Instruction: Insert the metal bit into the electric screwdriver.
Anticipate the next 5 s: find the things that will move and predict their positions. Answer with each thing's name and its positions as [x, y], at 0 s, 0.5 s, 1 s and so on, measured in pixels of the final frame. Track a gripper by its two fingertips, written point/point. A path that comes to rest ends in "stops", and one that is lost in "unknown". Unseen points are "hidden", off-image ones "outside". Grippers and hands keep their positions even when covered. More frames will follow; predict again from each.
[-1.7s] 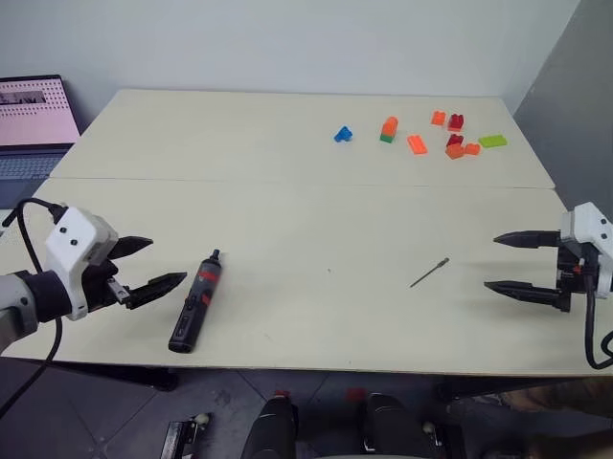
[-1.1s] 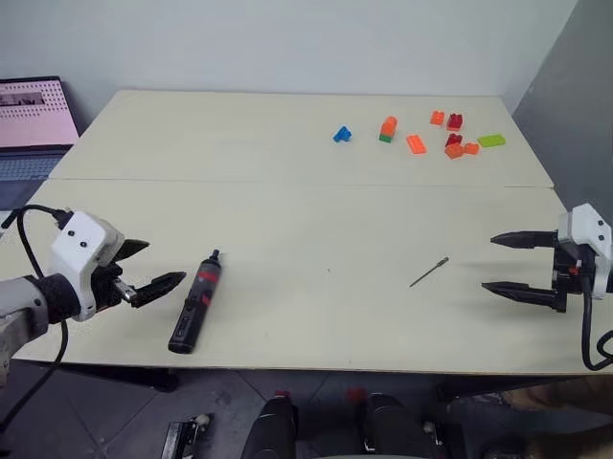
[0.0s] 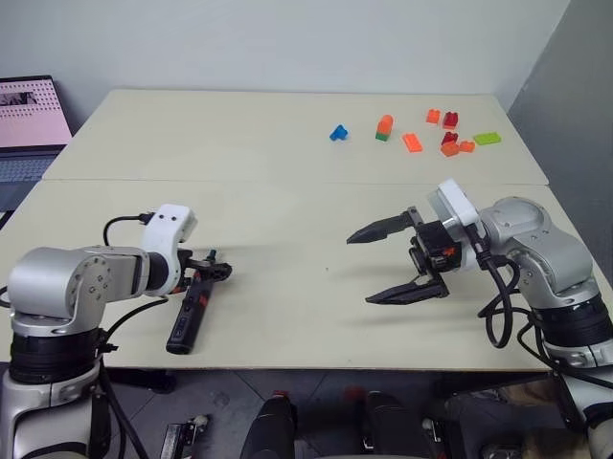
black electric screwdriver: [195, 303] [195, 303] [195, 303] [196, 304] [215, 284] [261, 232] [320, 208] [313, 232] [303, 241] [300, 243] [297, 245]
left gripper: [188, 261]/[231, 270] [190, 266]/[236, 272] [191, 269]/[237, 273] [197, 268]/[231, 272] [221, 246]/[245, 252] [265, 195]/[290, 203] [319, 169]/[344, 177] [306, 197]/[331, 205] [291, 209]/[315, 220] [288, 212]/[312, 223] [284, 214]/[310, 225]
right gripper: [347, 242]/[365, 299] [349, 238]/[367, 296] [353, 231]/[370, 288] [358, 223]/[373, 279] [374, 214]/[385, 269] [412, 190]/[412, 245] [412, 169]/[401, 223] [407, 175]/[395, 229] [408, 199]/[404, 251] [411, 229]/[420, 270] [414, 258]/[429, 282]

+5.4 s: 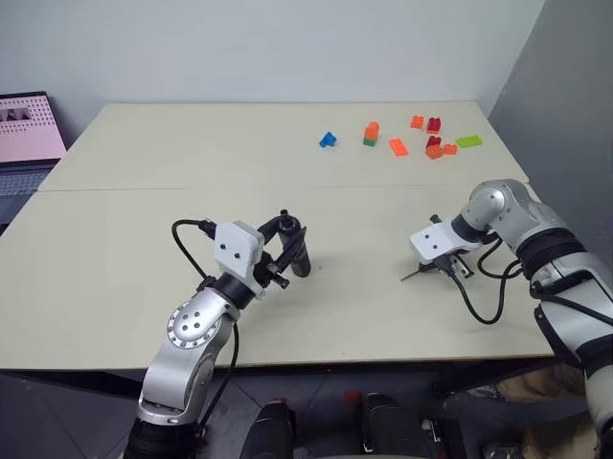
black electric screwdriver: [295, 246] [303, 237] [315, 227] [324, 222] stops
thin metal bit: [420, 270] [413, 246] [387, 200] [356, 153] [336, 140] [334, 145] [331, 147] [332, 149] [331, 152] [329, 153] [328, 156]
left gripper: [281, 217]/[306, 227] [295, 205]/[319, 216] [309, 195]/[333, 206] [317, 191]/[343, 200] stops
right gripper: [419, 266]/[422, 271] [407, 244]/[406, 248] [381, 198]/[379, 202] [352, 154]/[351, 159] [335, 142]/[332, 146] [333, 144]/[330, 149] [330, 146]/[328, 151] [331, 147]/[328, 152] [329, 150]/[328, 155] [328, 153]/[326, 158] [327, 156]/[324, 161]

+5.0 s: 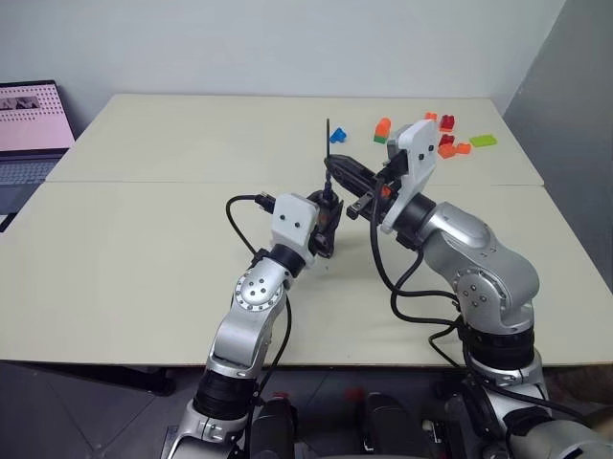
thin metal bit: [328, 156] [330, 155] [330, 155] [330, 154] [331, 148] [330, 131] [327, 145] [332, 143] [331, 146] stops
right gripper: [327, 156]/[324, 161] [329, 159]/[327, 164] [328, 161]/[326, 166] [328, 160]/[325, 165] [329, 156]/[326, 160] [328, 143]/[325, 148] [326, 155]/[323, 160] [330, 153]/[328, 157] [329, 155]/[328, 160] stops

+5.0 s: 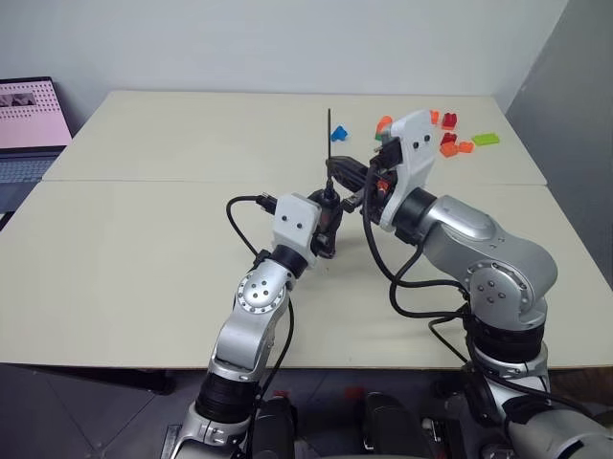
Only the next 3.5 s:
black electric screwdriver: [327, 221] [327, 221] [327, 221] [326, 221] [316, 211] [299, 195] [308, 224] [306, 229]
thin metal bit: [329, 148] [337, 157] [334, 158] [329, 158] [340, 157] [358, 157] [388, 230] [382, 251]
left gripper: [319, 190]/[344, 199] [319, 190]/[344, 199] [319, 190]/[344, 199] [318, 190]/[343, 199] [317, 184]/[337, 195] [314, 173]/[327, 189] [336, 217]/[334, 240] [341, 210]/[335, 266]
right gripper: [328, 158]/[326, 163] [333, 164]/[330, 168] [331, 164]/[329, 168] [328, 167]/[325, 172] [363, 162]/[354, 177] [420, 154]/[401, 186] [420, 223]/[415, 258] [422, 223]/[417, 258]

